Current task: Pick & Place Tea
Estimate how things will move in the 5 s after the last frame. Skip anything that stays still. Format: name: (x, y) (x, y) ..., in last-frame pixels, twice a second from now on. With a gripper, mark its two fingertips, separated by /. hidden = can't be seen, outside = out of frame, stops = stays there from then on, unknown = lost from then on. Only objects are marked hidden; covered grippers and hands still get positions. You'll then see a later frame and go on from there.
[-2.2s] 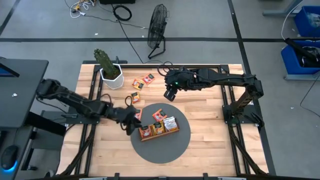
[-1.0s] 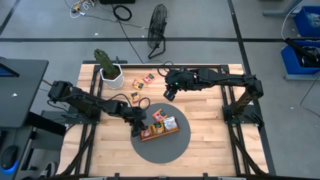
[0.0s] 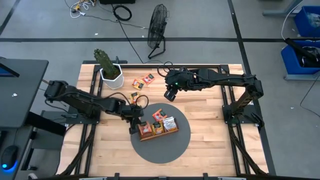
robot's left gripper: (141, 123)/(141, 123) (142, 124)/(142, 124) (149, 123)/(149, 124) (150, 118)/(150, 119) (137, 115)/(137, 116) (131, 107)/(134, 109) (130, 108)/(132, 112) (132, 109)/(133, 114) (133, 108)/(134, 113) (133, 113)/(133, 114) (136, 114)/(136, 114)
robot's right gripper: (166, 86)/(169, 81) (166, 86)/(170, 81) (165, 92)/(167, 87) (163, 96)/(166, 91) (160, 96)/(162, 91) (160, 97)/(163, 92) (161, 97)/(164, 92) (163, 99)/(165, 94) stops

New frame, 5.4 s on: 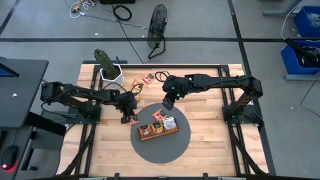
orange tea packet: (133, 119) (131, 117) (129, 114) (133, 106) (140, 88) (142, 77) (142, 77) (143, 76) (140, 73) (139, 72) (142, 74)
robot's left gripper: (134, 114)/(134, 116) (130, 114)/(131, 120) (130, 115)/(130, 116) (132, 105)/(132, 105) (139, 84)/(139, 84) (140, 73)/(140, 73) (140, 76)/(140, 76) (139, 75)/(139, 75) (138, 73)/(138, 73) (134, 70)/(134, 70) (138, 72)/(138, 72)
robot's right gripper: (163, 100)/(166, 96) (163, 101)/(166, 96) (163, 100)/(166, 95) (158, 100)/(160, 95) (148, 98)/(151, 93) (145, 90)/(148, 85) (146, 83)/(147, 81) (143, 81)/(145, 78) (143, 82)/(144, 81) (143, 82)/(145, 79) (143, 77)/(145, 73)

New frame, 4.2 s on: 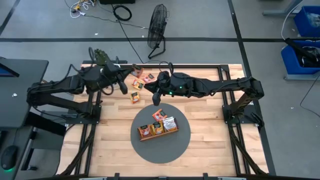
orange tea packet: (137, 71) (140, 73) (142, 74) (147, 82) (151, 92) (153, 102) (153, 105) (152, 109) (149, 117) (147, 124) (146, 126)
robot's left gripper: (133, 69)/(133, 69) (136, 71)/(136, 71) (138, 73)/(138, 73) (136, 73)/(137, 76) (141, 88)/(142, 96) (147, 97)/(147, 104) (150, 102)/(150, 105) (150, 104)/(150, 104) (146, 109)/(146, 109) (146, 123)/(146, 123) (142, 122)/(142, 122)
robot's right gripper: (144, 86)/(145, 84) (142, 82)/(146, 76) (143, 76)/(144, 75) (147, 78)/(147, 78) (155, 99)/(155, 99) (155, 103)/(155, 103) (155, 105)/(155, 105) (154, 105)/(154, 105) (160, 104)/(161, 100) (159, 103)/(160, 97) (161, 98)/(161, 93)

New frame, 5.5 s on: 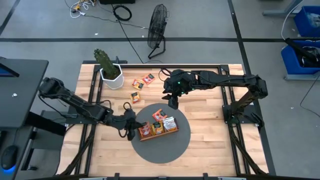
robot's left gripper: (143, 126)/(143, 126) (143, 132)/(143, 132) (143, 131)/(143, 134) (143, 129)/(144, 133) (139, 109)/(140, 112) (132, 102)/(135, 105) (131, 96)/(133, 98) (127, 92)/(128, 95) stops
robot's right gripper: (162, 98)/(163, 93) (162, 96)/(163, 91) (162, 95)/(163, 90) (162, 95)/(163, 90) (162, 92)/(163, 87) (155, 87)/(157, 82) (157, 67)/(161, 65) (158, 71)/(161, 69) (161, 105)/(161, 102) (160, 112)/(160, 106) (160, 113)/(160, 107)

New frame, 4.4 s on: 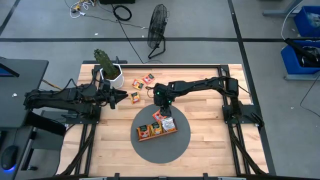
orange tea packet: (159, 116) (159, 116) (159, 116) (158, 116) (158, 116) (158, 116) (158, 116) (157, 112) (156, 108) (156, 104) (153, 104)
robot's left gripper: (127, 92)/(128, 95) (127, 92)/(128, 95) (127, 92)/(128, 95) (127, 92)/(128, 95) (127, 92)/(128, 95) (127, 92)/(128, 95) (127, 92)/(128, 95) (127, 92)/(128, 95) (127, 92)/(128, 95) (129, 94)/(130, 97) (137, 99)/(138, 101)
robot's right gripper: (160, 111)/(160, 106) (160, 112)/(159, 107) (162, 113)/(162, 108) (161, 114)/(160, 108) (159, 112)/(159, 107) (157, 113)/(156, 108) (156, 113)/(156, 108) (157, 114)/(157, 110) (156, 107)/(156, 107) (156, 101)/(156, 101) (154, 100)/(154, 100)

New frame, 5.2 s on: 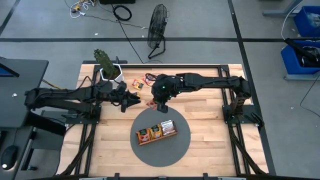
orange tea packet: (153, 104) (151, 110) (150, 108) (145, 96) (133, 78) (128, 73) (129, 74) (130, 75) (136, 84) (142, 93) (144, 97)
robot's left gripper: (140, 98)/(141, 101) (145, 105)/(144, 109) (148, 109)/(147, 111) (145, 98)/(145, 98) (131, 75)/(130, 75) (129, 73)/(129, 73) (130, 74)/(130, 74) (131, 74)/(130, 76) (137, 89)/(137, 91) (138, 90)/(137, 95) (139, 93)/(138, 97)
robot's right gripper: (153, 100)/(153, 100) (151, 107)/(151, 107) (149, 106)/(149, 106) (148, 96)/(149, 93) (143, 85)/(146, 77) (135, 82)/(137, 76) (135, 78)/(135, 77) (137, 79)/(137, 79) (153, 90)/(153, 90) (153, 97)/(153, 97) (149, 99)/(149, 99)

